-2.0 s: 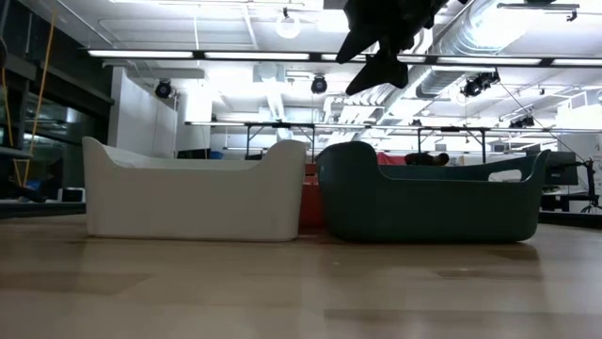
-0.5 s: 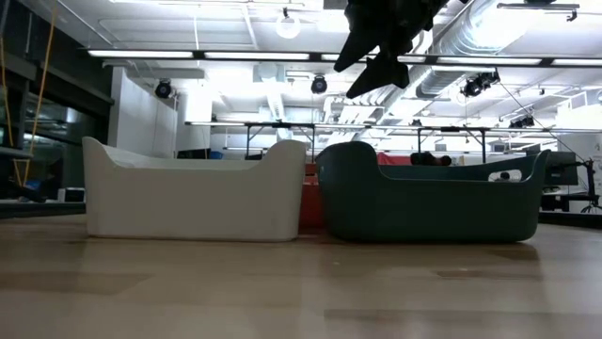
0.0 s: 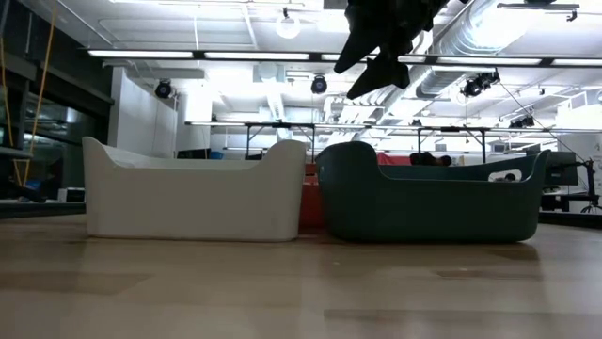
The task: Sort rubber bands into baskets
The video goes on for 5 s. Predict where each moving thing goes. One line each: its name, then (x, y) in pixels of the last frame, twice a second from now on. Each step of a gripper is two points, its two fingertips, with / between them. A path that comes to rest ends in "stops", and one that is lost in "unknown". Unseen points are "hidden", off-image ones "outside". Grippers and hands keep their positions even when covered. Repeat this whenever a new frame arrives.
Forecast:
dark rubber band: hidden hidden hidden hidden (307, 73) (325, 130) (325, 143) hidden hidden hidden hidden
robot's left gripper: outside outside outside outside (289, 21)/(289, 21) (322, 118)/(323, 118) (323, 121)/(326, 120) (304, 111)/(315, 103) (94, 54)/(72, 22) outside outside
robot's right gripper: (338, 74)/(350, 98) (338, 74)/(350, 98) (335, 69)/(348, 96) (333, 30)/(343, 66) outside/(386, 33) (385, 5)/(394, 36) (384, 6)/(395, 37) (383, 6)/(395, 37) (388, 15)/(400, 46) (387, 28)/(399, 56) (390, 32)/(403, 60)

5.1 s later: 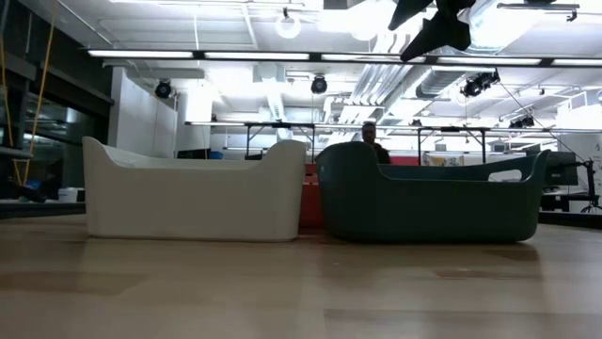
robot's left gripper: outside outside outside outside (282, 27)/(282, 27) (331, 123)/(331, 123) (311, 136)/(324, 129) (202, 165)/(216, 164) (193, 204)/(202, 207) (200, 213)/(206, 215) (211, 209)/(211, 209)
robot's right gripper: (390, 32)/(403, 60) (391, 33)/(403, 61) (391, 34)/(403, 61) (391, 34)/(403, 61) (369, 24)/(384, 51) (353, 3)/(368, 30) (354, 12)/(370, 36) (354, 12)/(370, 38) (354, 16)/(372, 43) (343, 27)/(365, 56) (345, 17)/(366, 48)

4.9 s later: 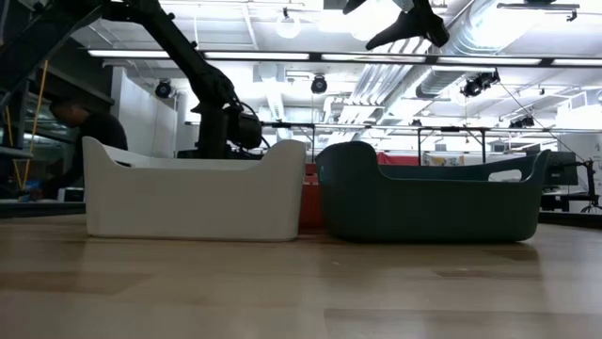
dark rubber band: hidden (243, 153) (290, 99) (302, 104) hidden hidden hidden hidden hidden hidden hidden
robot's left gripper: (205, 217)/(205, 217) (245, 143)/(245, 143) (292, 89)/(292, 89) (305, 86)/(305, 86) (305, 125)/(305, 125) (306, 120)/(313, 112) (202, 163)/(218, 162) (152, 198)/(167, 200) (143, 216)/(156, 218) (147, 217)/(147, 217) (169, 157)/(169, 157)
robot's right gripper: (344, 18)/(366, 49) (345, 17)/(366, 48) (346, 18)/(365, 47) (353, 3)/(369, 34) (353, 2)/(370, 33) (353, 2)/(370, 33) (353, 2)/(370, 33) (352, 10)/(369, 38) stops

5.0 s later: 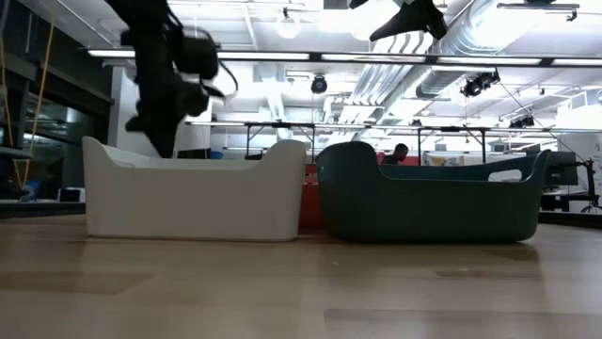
robot's left gripper: (169, 157)/(169, 157) (154, 168)/(155, 167) (151, 191)/(159, 190) (155, 196)/(139, 200) (158, 219)/(137, 223) (140, 225)/(139, 225) (235, 120)/(235, 120) (304, 84)/(304, 84) (324, 148)/(325, 147) (249, 163)/(257, 163) (158, 188)/(170, 191)

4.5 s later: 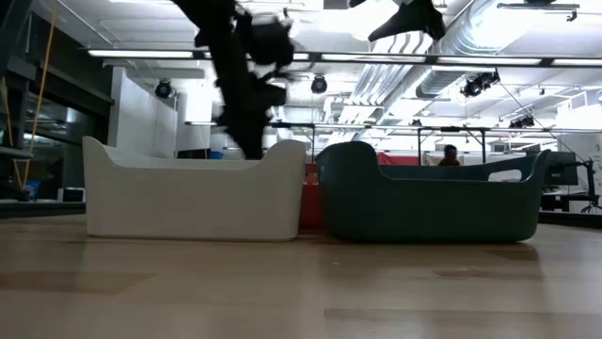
red rubber band: hidden hidden hidden hidden hidden hidden hidden (154, 158) (181, 126) (224, 93) (305, 103)
robot's left gripper: (249, 163)/(257, 163) (158, 188)/(170, 191) (149, 192)/(160, 193) (139, 205)/(152, 205) (139, 212)/(150, 214) (145, 213)/(150, 214) (150, 202)/(150, 202) (158, 127)/(158, 127) (171, 83)/(171, 83) (228, 55)/(228, 55) (306, 50)/(306, 50)
robot's right gripper: (351, 10)/(368, 40) (351, 11)/(364, 41) (348, 28)/(367, 54) stops

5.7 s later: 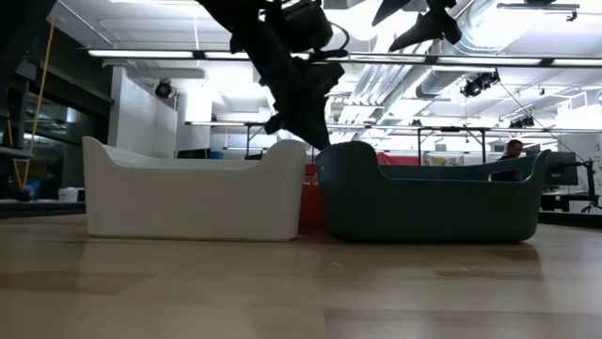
robot's left gripper: (326, 147)/(327, 146) (297, 145)/(309, 137) outside outside outside outside outside outside outside outside outside
robot's right gripper: (372, 28)/(389, 51) (393, 44)/(409, 67) (444, 147)/(471, 153) (433, 203)/(453, 201) (441, 226)/(452, 224) (424, 164)/(424, 164) (329, 116)/(329, 116) (320, 135)/(330, 149) (475, 70)/(481, 107) outside outside

